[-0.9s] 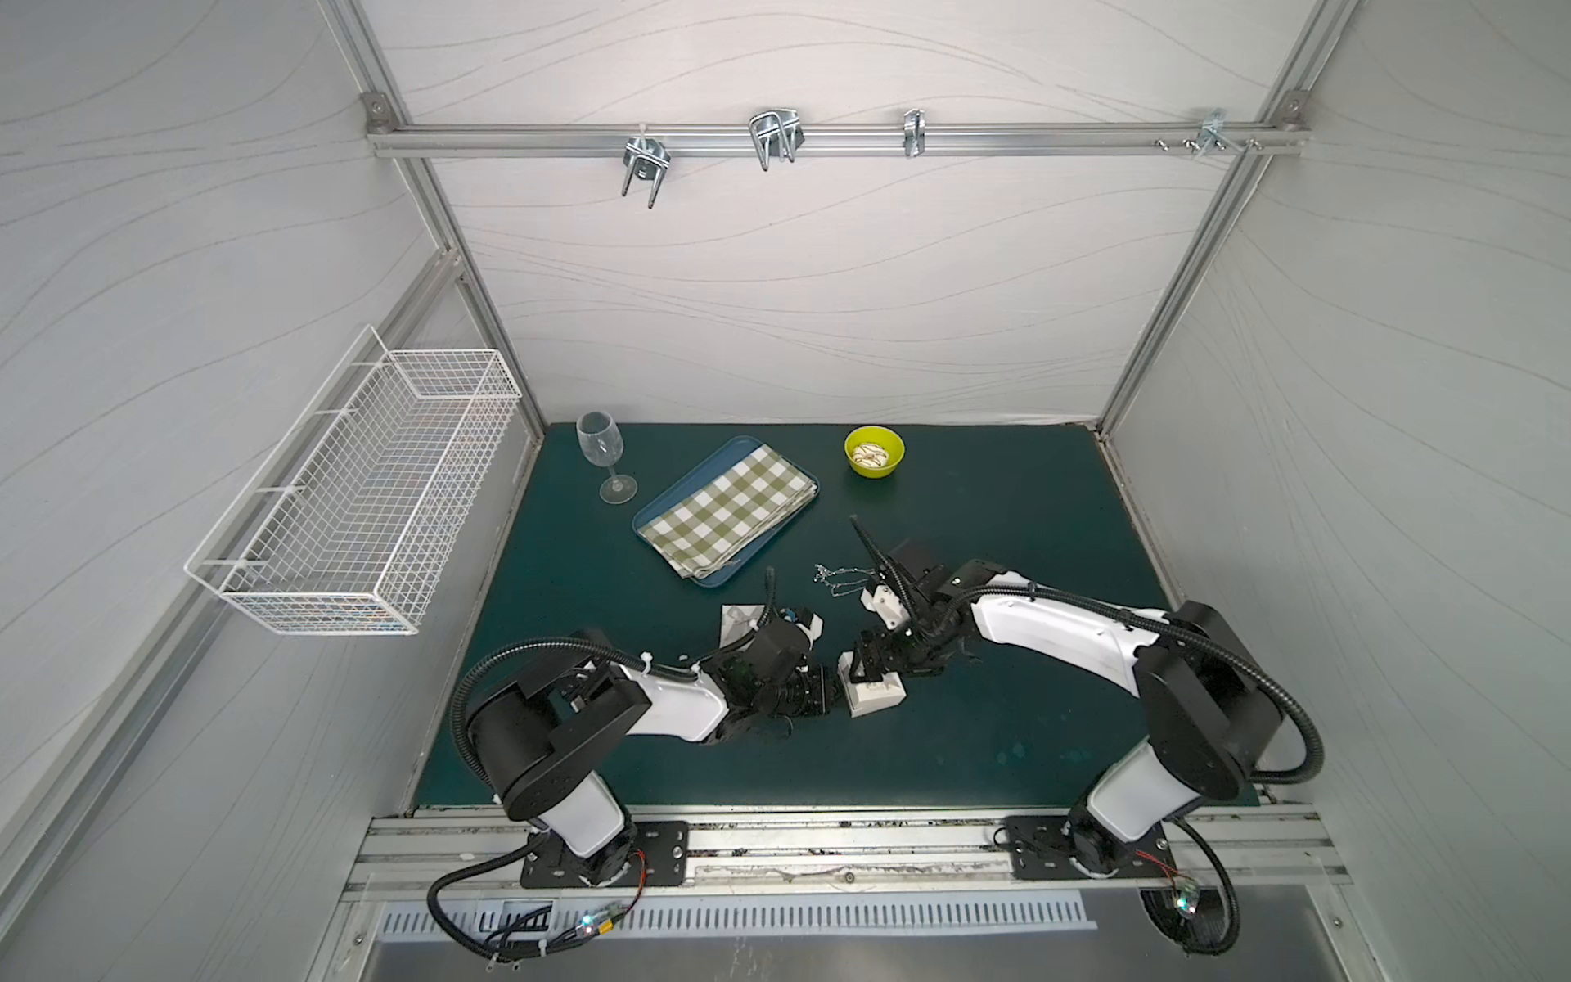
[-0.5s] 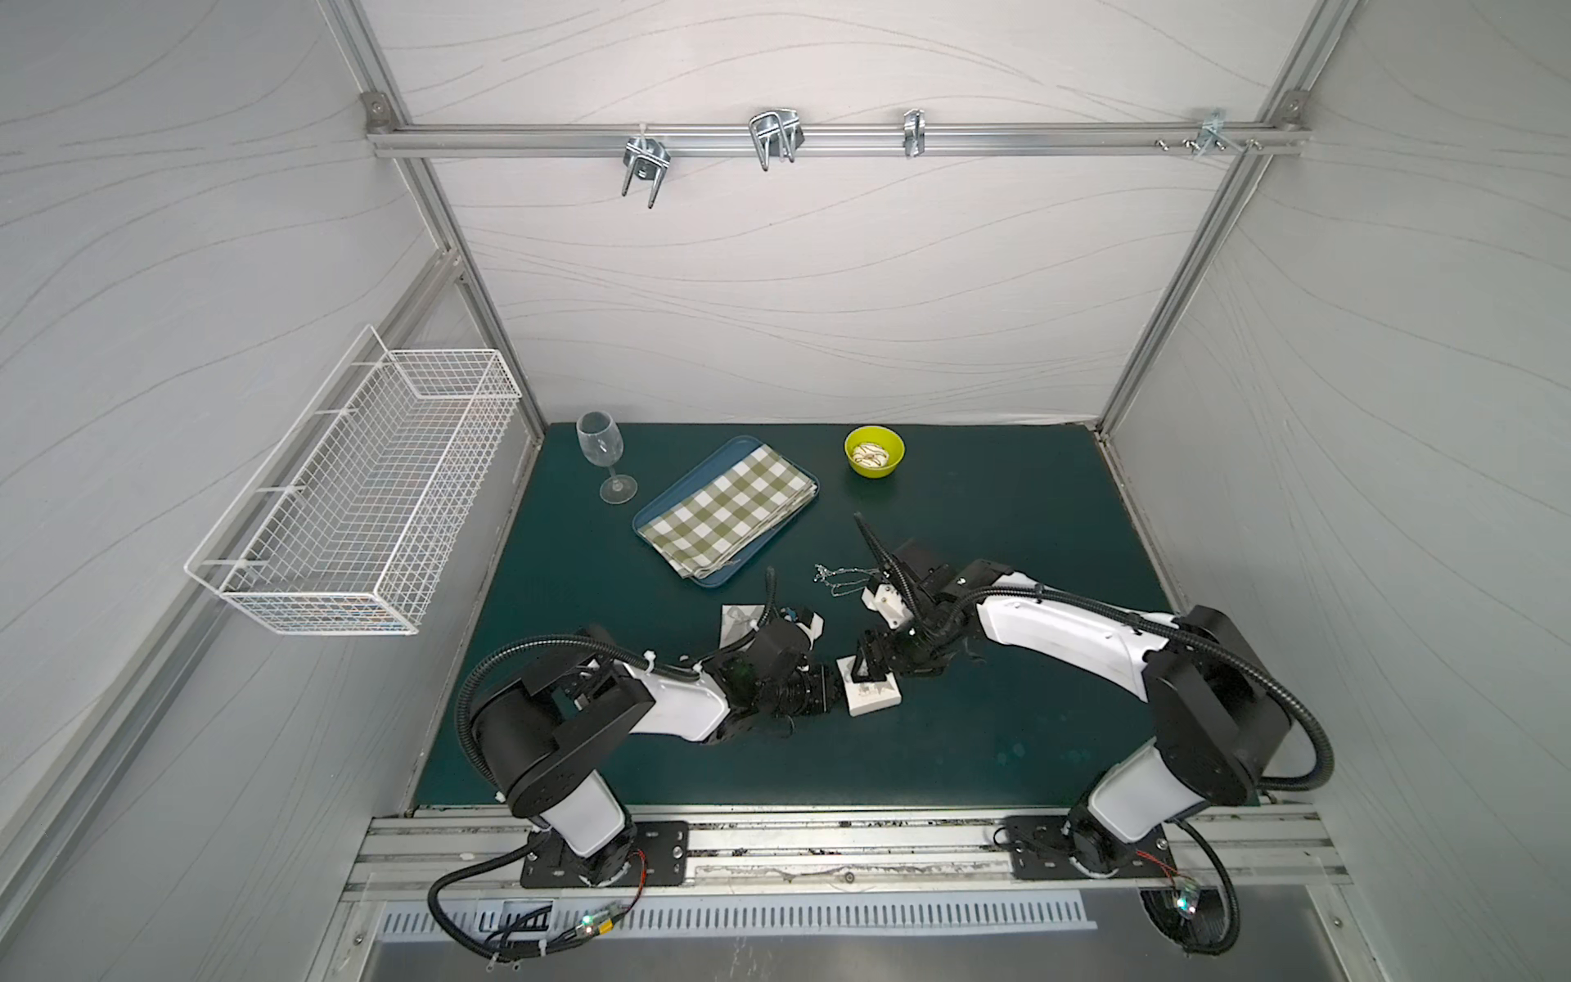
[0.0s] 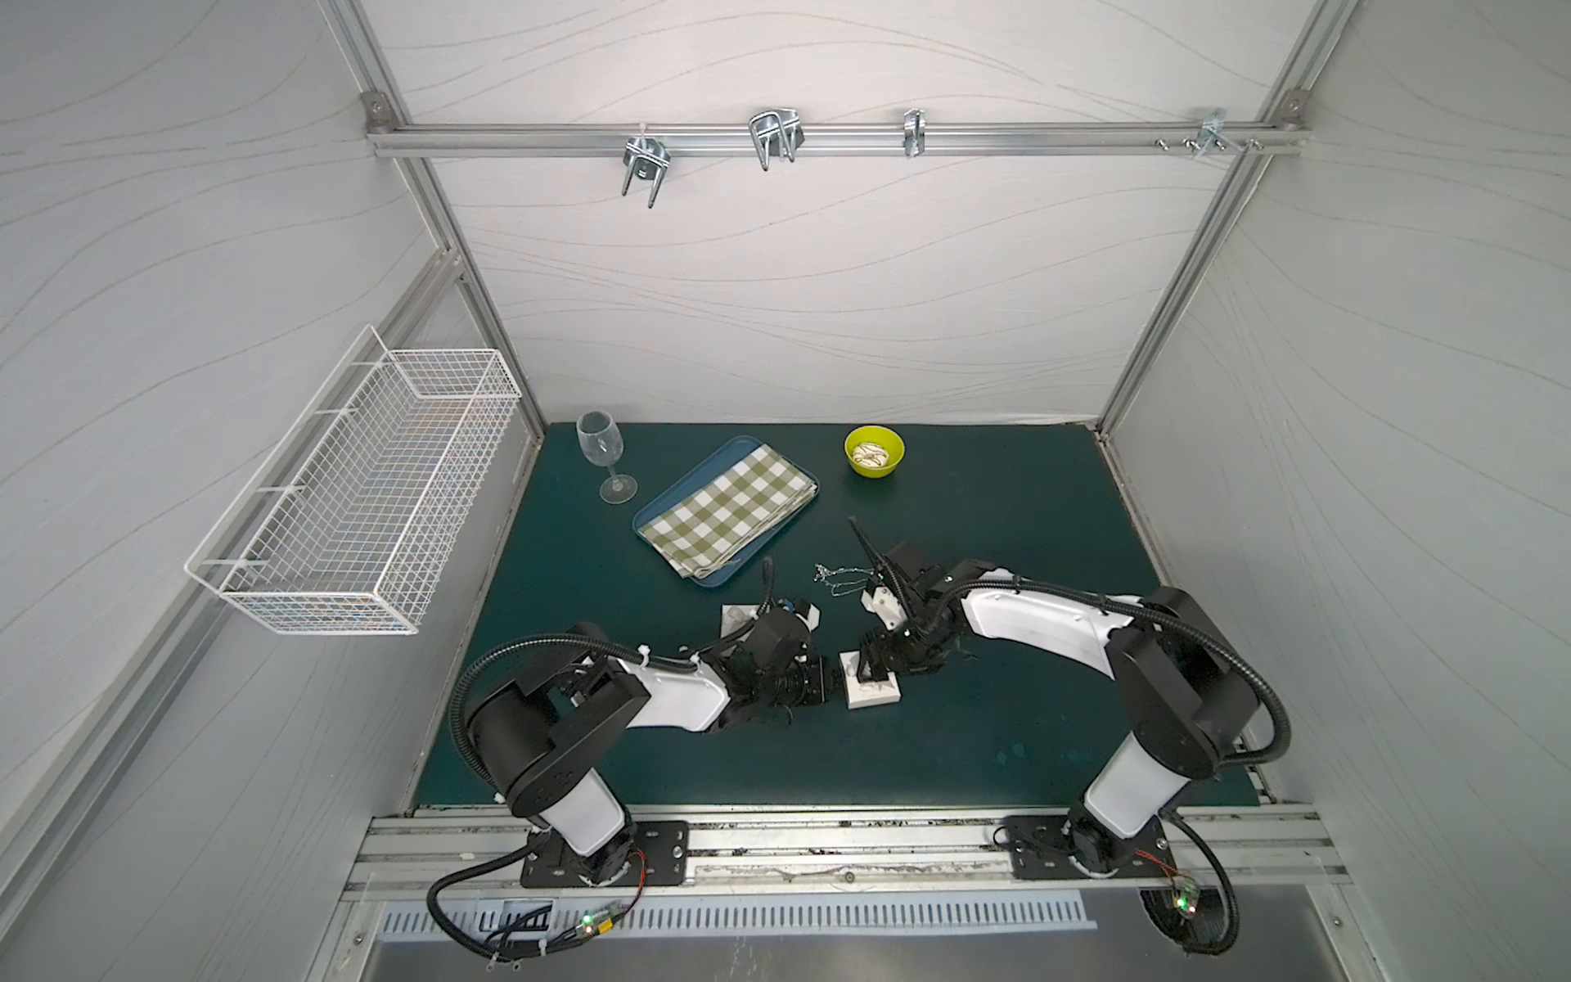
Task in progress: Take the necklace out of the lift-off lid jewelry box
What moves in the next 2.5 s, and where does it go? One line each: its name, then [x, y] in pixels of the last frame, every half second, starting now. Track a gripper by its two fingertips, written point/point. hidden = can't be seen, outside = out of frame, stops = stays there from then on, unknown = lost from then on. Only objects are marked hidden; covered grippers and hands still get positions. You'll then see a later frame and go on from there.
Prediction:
left gripper: [835, 700]/[832, 668] [800, 626]/[800, 597] [741, 577]/[739, 543] [696, 587]/[695, 556] [675, 600]/[672, 571] [677, 597]/[670, 572]
right gripper: [867, 680]/[862, 655] [881, 611]/[879, 584] [998, 579]/[1000, 545] [1015, 603]/[1016, 573] [996, 610]/[996, 580] [987, 579]/[984, 549]

